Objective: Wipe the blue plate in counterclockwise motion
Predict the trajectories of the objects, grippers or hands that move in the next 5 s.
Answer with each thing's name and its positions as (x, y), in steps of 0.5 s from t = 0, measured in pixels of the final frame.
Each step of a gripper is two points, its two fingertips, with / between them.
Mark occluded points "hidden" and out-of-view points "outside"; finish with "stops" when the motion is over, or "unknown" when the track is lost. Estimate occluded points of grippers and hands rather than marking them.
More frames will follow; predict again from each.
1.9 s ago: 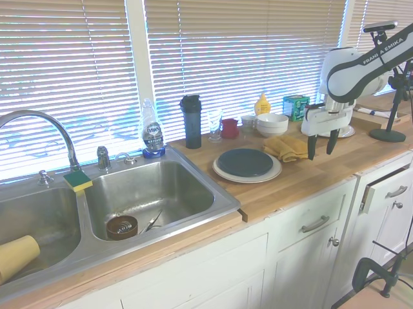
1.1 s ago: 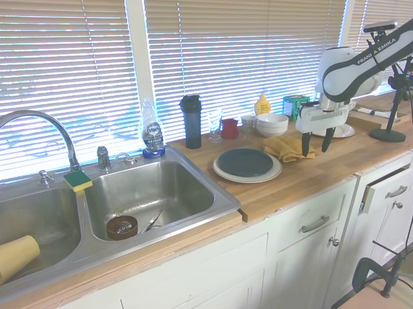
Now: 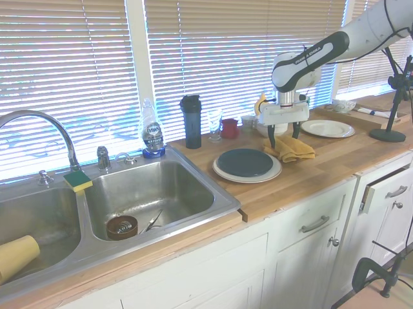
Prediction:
yellow cloth: (288, 148) (288, 148) (287, 148) (287, 148) (286, 148) (286, 144) (280, 131) (276, 131) (274, 139) (272, 146) (268, 153)
gripper: (293, 146)/(275, 149) (292, 150)/(274, 153) (291, 150)/(273, 153) (287, 151)/(276, 153) (284, 151)/(280, 152) (283, 144)/(282, 144) (280, 127)/(279, 127) (272, 116)/(270, 116) (266, 123)/(264, 123) (269, 140)/(267, 140) (266, 154)/(265, 154)

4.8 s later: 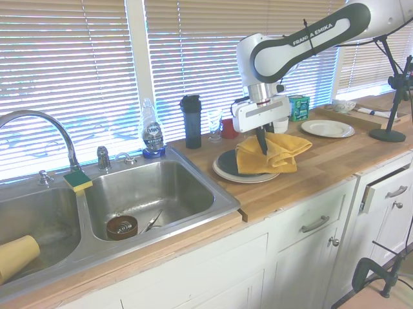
yellow cloth: (271, 153) (262, 154) (256, 154) (245, 153) (251, 154) (262, 157) (259, 158) (252, 158) (245, 159) (253, 160) (262, 160)
gripper: (269, 151)/(268, 152) (261, 153)/(259, 153) (251, 153)/(250, 154) (239, 151)/(238, 151) (242, 150)/(241, 151) (262, 158)/(261, 158) (262, 159)/(260, 160) (246, 161)/(245, 161) (241, 160)/(240, 161) (257, 163)/(256, 164) (265, 164)/(264, 164)

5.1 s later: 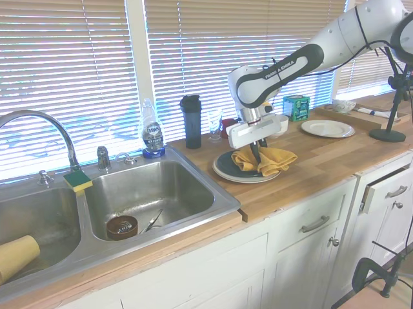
yellow cloth: (263, 160) (254, 159) (258, 154) (283, 140) (302, 146) (320, 153) (320, 160) (308, 169) stops
gripper: (264, 163)/(263, 164) (253, 162)/(252, 163) (255, 158)/(254, 158) (287, 134)/(286, 135) (309, 150)/(308, 150) (331, 156)/(329, 156) (315, 168)/(314, 168) (301, 174)/(299, 174) (299, 173)/(298, 173) (299, 172)/(296, 173) (302, 170)/(293, 173)

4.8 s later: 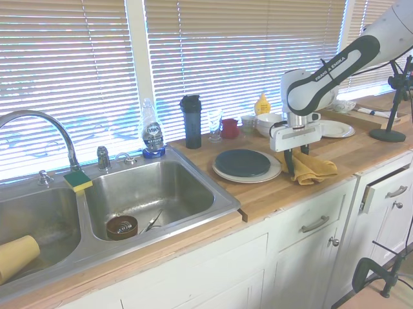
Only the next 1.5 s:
gripper: (301, 171)/(294, 173) (302, 170)/(293, 173) (307, 168)/(289, 174) (316, 155)/(298, 159)

